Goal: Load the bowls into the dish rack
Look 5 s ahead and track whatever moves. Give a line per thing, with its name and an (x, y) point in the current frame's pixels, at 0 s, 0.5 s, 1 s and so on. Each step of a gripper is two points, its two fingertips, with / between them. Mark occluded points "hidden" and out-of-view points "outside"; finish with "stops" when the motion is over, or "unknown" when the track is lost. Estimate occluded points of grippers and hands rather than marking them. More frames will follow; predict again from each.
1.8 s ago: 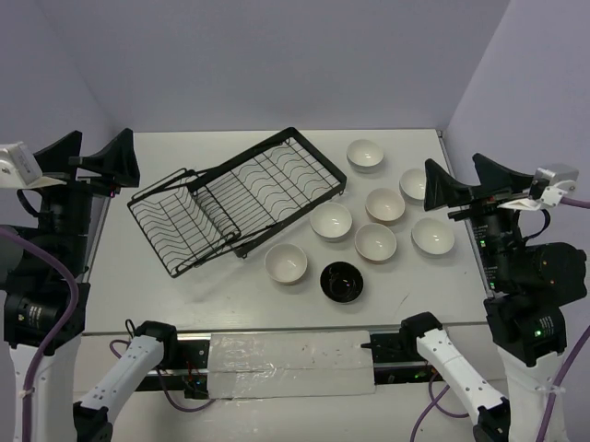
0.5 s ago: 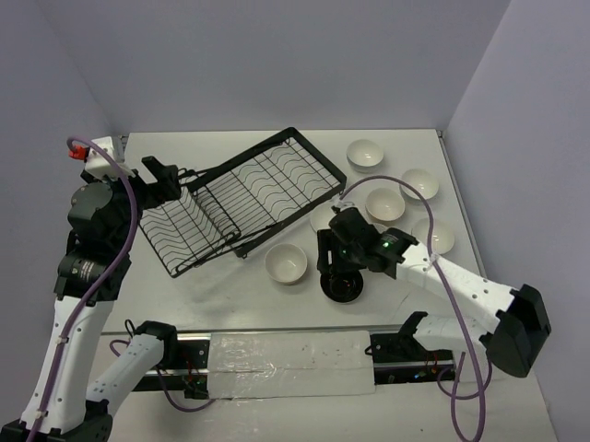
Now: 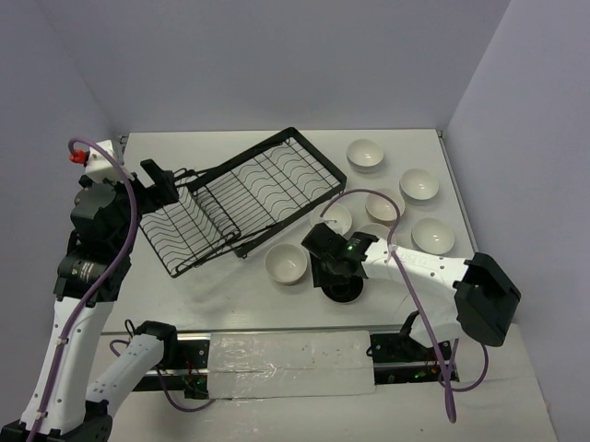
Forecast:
tan bowl with black interior: (341, 282) (343, 278) (334, 238) (301, 160) (266, 135) (264, 138) (269, 146) (272, 145) (274, 144) (275, 146) (280, 148)
robot's left gripper: (134, 181)/(171, 172) (138, 187)/(175, 177) (139, 188)/(176, 178) (144, 194)/(179, 184) (147, 195)/(181, 183) (148, 197)/(182, 185) (150, 197)/(184, 186) stops
robot's right gripper: (316, 284)/(330, 282) (320, 286)/(324, 285) (310, 246)/(312, 246) (290, 144)/(291, 144) (260, 131)/(261, 131) (260, 132)/(260, 133) (266, 139)/(266, 139) (271, 139)/(271, 139) (272, 136)/(272, 137) (274, 140)/(274, 140) (279, 141)/(283, 145)

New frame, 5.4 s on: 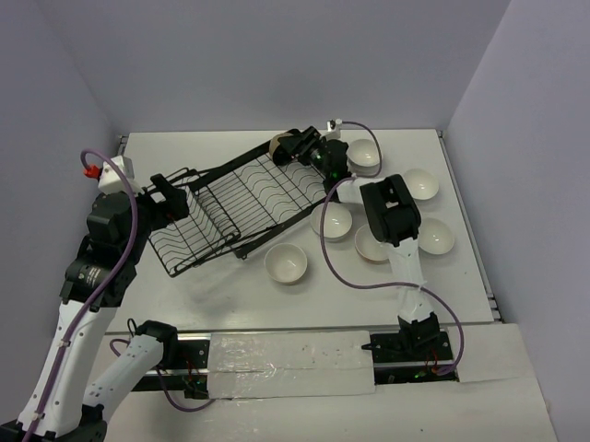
tan bowl with cream interior: (286, 263) (286, 263) (286, 263) (286, 263) (286, 263) (288, 259) (291, 228) (289, 180) (283, 167) (283, 165) (283, 162)
robot's left gripper: (150, 202)/(184, 191) (144, 201)/(179, 188) (141, 195)/(177, 183) (141, 194)/(177, 182) (140, 197)/(176, 185) (140, 198)/(176, 187) (143, 197)/(179, 186) (144, 197)/(180, 186) (142, 201)/(177, 189) stops
robot's right gripper: (279, 137)/(288, 145) (283, 142)/(298, 148) (273, 229)/(293, 216) (269, 284)/(283, 265) (268, 286)/(275, 275) (273, 278)/(273, 278) (274, 245)/(274, 245) (280, 180)/(280, 180) (280, 158)/(280, 158) (283, 157)/(283, 157) (285, 154)/(285, 154)

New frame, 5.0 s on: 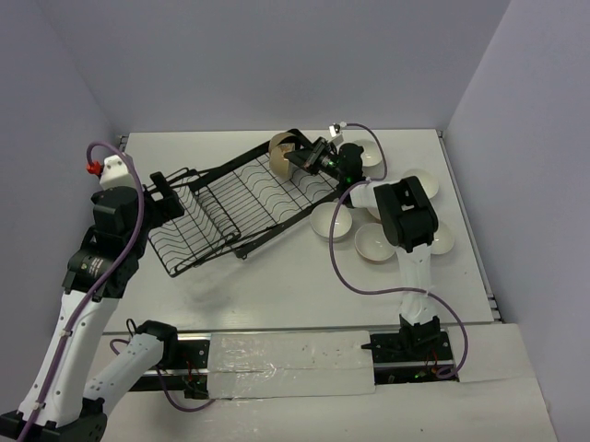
tan bowl with cream interior: (283, 162) (284, 162) (290, 160) (297, 161) stops
cream bowl with orange flower: (375, 243) (375, 243) (375, 243) (375, 243) (375, 243) (375, 243) (375, 243) (375, 244) (361, 235) (337, 219) (314, 202)
robot's left gripper: (140, 205)/(176, 193) (140, 205)/(176, 193) (140, 205)/(176, 192) (140, 205)/(176, 192) (140, 205)/(176, 192) (147, 201)/(182, 190) (156, 199)/(191, 190) stops
robot's right gripper: (285, 154)/(285, 154) (286, 154)/(286, 154) (292, 155)/(292, 155) (295, 152)/(299, 158) (299, 146)/(310, 152) (340, 181)/(361, 184) (354, 249)/(371, 252) (351, 253)/(362, 253) (355, 248)/(355, 248) (347, 240)/(347, 240) (306, 201)/(306, 201)

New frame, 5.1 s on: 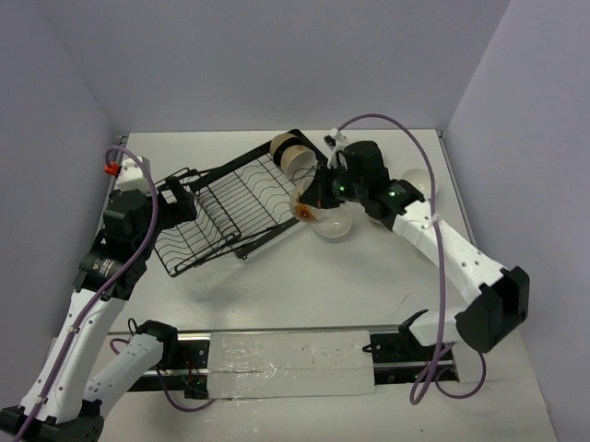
cream bowl with orange flower: (311, 200) (292, 176) (293, 175) (296, 178) (300, 177) (304, 176) (306, 175) (309, 175) (311, 175) (311, 175) hidden
pale blue bowl: (331, 221) (331, 221) (331, 221) (331, 221) (331, 221) (331, 221) (331, 221) (331, 221) (331, 221) (331, 221) (325, 203)
robot's right gripper: (301, 198)/(301, 198) (286, 166)/(286, 166) (294, 165)/(294, 165) (297, 169)/(297, 169) (305, 169)/(305, 169) (311, 170)/(312, 171) (312, 168)/(318, 175) (318, 167)/(336, 168) (312, 233)/(330, 227) (313, 238)/(323, 232) (318, 237)/(318, 237)

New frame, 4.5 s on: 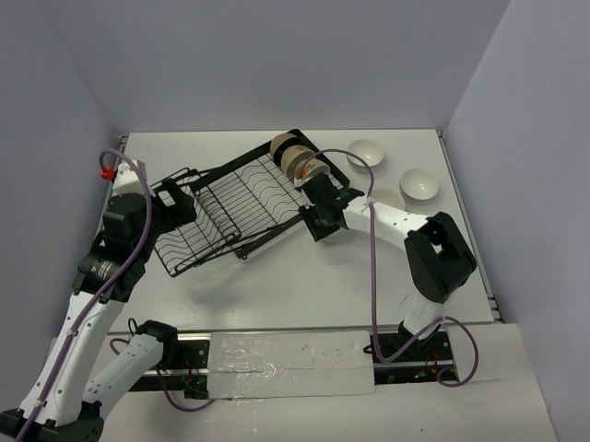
pale blue bowl: (331, 221) (325, 202) (292, 172) (239, 161) (233, 161) (238, 160) (237, 163) stops
robot's right gripper: (314, 238)/(322, 233) (317, 237)/(317, 237) (276, 168)/(276, 168) (227, 165)/(227, 165) (223, 158)/(223, 158) (231, 154)/(231, 154) (235, 156)/(235, 156) (235, 157)/(235, 157) (235, 162)/(235, 162) (237, 161)/(237, 161) (239, 158)/(239, 158)

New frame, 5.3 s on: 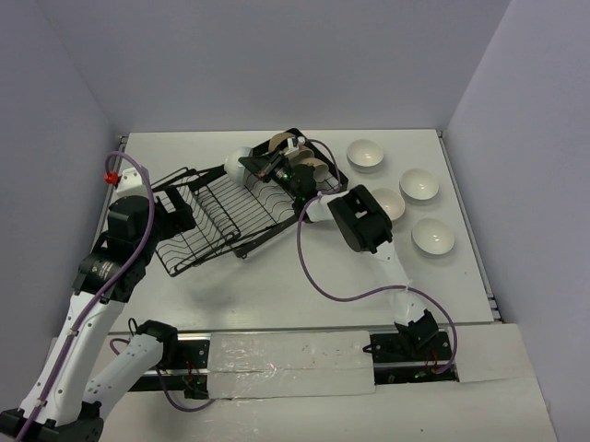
white bowl: (432, 237) (432, 237) (432, 237) (432, 237) (432, 237) (432, 237) (432, 237) (432, 237) (425, 240) (374, 217) (337, 200)
robot's left gripper: (156, 217)/(190, 207) (156, 217)/(190, 207) (156, 218)/(190, 207) (155, 219)/(190, 208) (154, 219)/(189, 209) (158, 213)/(192, 204) (162, 209)/(196, 200) (161, 209)/(195, 201) (160, 209)/(195, 202) (163, 209)/(197, 202) (165, 209)/(199, 203)
robot's right gripper: (240, 158)/(240, 158) (240, 159)/(240, 159) (243, 160)/(245, 162) (244, 162)/(248, 166) (250, 152)/(261, 156) (364, 164)/(385, 172) (405, 223)/(423, 232) (405, 230)/(417, 236) (411, 232)/(411, 232) (385, 234)/(385, 234) (303, 186)/(303, 186)

